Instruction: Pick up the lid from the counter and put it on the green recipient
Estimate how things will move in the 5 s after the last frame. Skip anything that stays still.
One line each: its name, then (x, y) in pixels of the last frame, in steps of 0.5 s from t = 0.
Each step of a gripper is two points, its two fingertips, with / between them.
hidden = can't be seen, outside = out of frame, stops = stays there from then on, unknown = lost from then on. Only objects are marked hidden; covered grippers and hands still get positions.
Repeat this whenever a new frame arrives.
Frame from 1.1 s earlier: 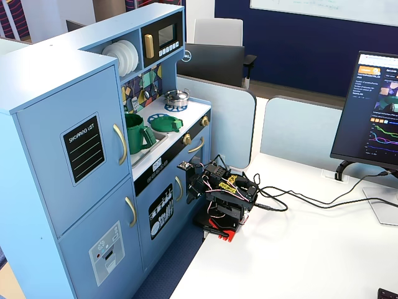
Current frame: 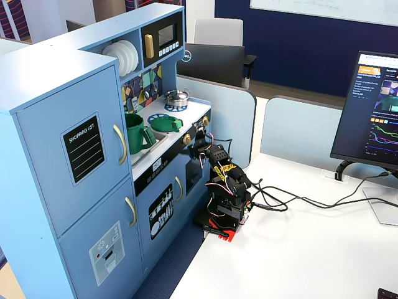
green lid: (166, 123) (166, 123) (166, 123) (166, 124) (165, 122) (157, 108) (141, 105) (133, 111) (133, 115) (132, 118) (132, 119)
black robot gripper: (182, 153)/(185, 153) (172, 134)/(177, 133) (169, 129)/(178, 127) (166, 127)/(176, 123) (167, 123)/(174, 120) (163, 108)/(168, 106) (147, 105)/(152, 102) (139, 110)/(143, 107) (136, 114)/(141, 110) (133, 119)/(140, 113) (138, 125)/(148, 115)

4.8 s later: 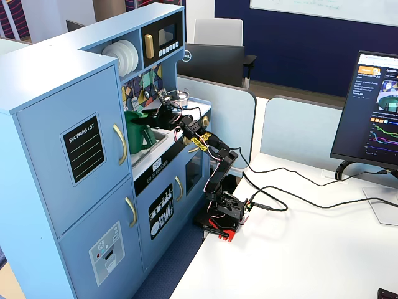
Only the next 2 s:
black robot gripper: (130, 121)/(141, 111) (150, 131)/(160, 120) (177, 189)/(182, 186) (187, 203)/(189, 202) (187, 203)/(189, 202)

